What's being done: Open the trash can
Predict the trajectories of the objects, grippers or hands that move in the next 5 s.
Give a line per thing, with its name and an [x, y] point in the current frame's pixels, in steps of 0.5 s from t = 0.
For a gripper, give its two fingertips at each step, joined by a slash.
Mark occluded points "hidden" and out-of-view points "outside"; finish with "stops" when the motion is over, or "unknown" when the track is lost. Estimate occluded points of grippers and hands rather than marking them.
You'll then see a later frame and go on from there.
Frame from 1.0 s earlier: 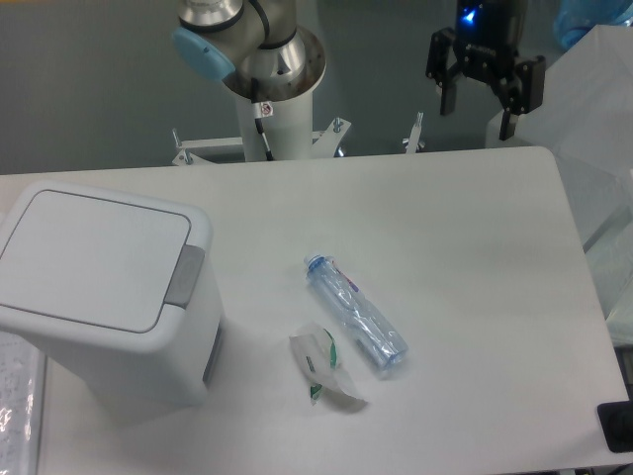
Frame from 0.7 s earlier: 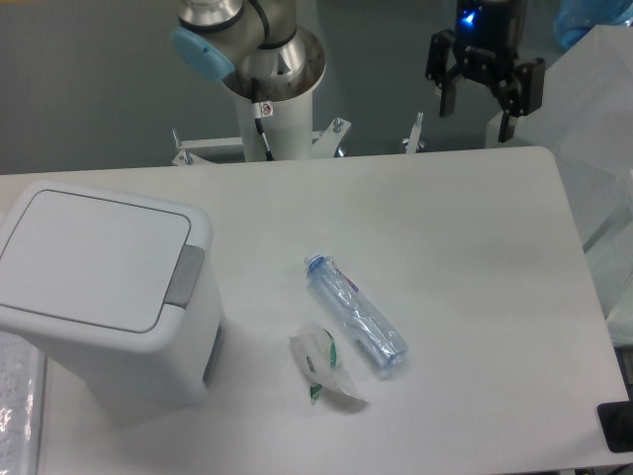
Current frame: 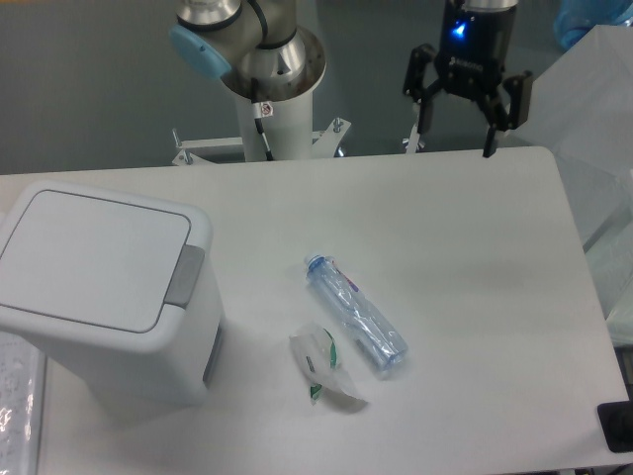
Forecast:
white trash can lid: [91, 259] [91, 259] [91, 259] [91, 259] [91, 259] [91, 259] [91, 259] [91, 259] [91, 259] [64, 240] [17, 207]
gripper: [486, 154]/[426, 132] [426, 202]/[359, 180] [378, 242]/[303, 225] [323, 264]/[248, 249] [293, 285]/[218, 268] [280, 291]/[207, 274] [267, 301]/[193, 285] [266, 305]/[192, 290] stops

